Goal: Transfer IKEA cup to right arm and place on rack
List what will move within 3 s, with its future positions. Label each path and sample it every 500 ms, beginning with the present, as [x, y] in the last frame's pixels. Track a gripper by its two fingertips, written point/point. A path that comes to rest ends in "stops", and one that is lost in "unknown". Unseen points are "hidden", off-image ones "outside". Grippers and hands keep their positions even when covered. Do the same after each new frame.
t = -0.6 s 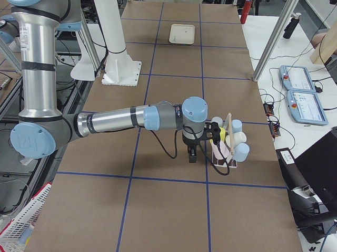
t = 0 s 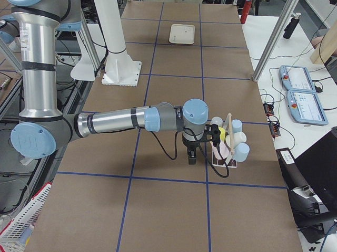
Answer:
robot's right gripper: [190, 143]/[191, 161] [189, 143]/[191, 161] [186, 142]/[188, 160] [182, 148]/[184, 165] stops

